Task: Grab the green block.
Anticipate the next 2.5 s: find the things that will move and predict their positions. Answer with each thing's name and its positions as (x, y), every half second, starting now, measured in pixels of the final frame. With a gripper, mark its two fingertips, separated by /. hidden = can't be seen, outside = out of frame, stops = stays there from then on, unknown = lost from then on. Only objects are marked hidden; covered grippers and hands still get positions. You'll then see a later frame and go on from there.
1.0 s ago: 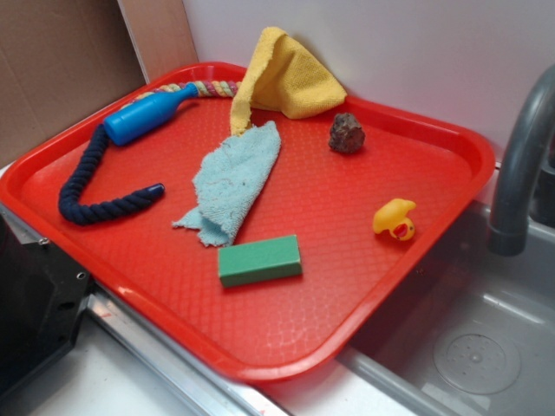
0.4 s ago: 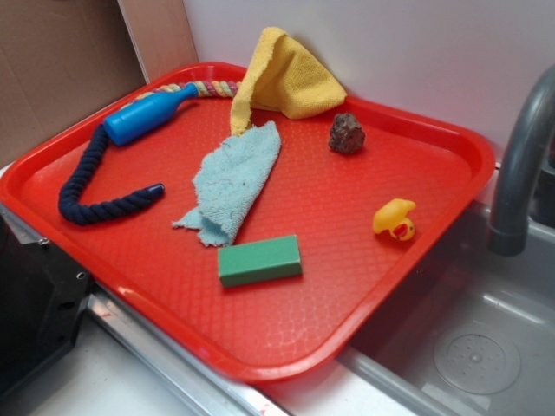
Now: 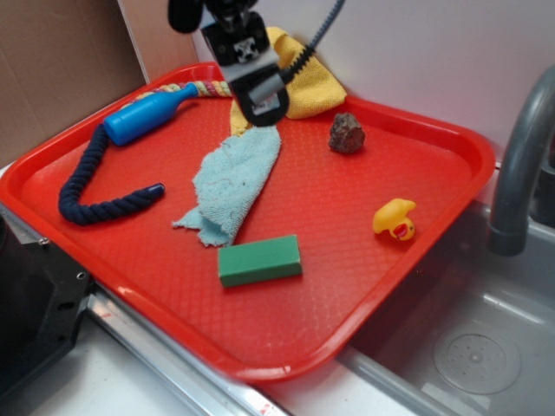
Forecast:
green block: (259, 261) (259, 261) (259, 261) (258, 262) (252, 265) (206, 240)
robot's right gripper: (254, 44)/(281, 82) (276, 93)/(298, 138) (301, 183)/(312, 240) (293, 229)/(302, 286) (297, 249)/(307, 297) (257, 231)/(264, 274)

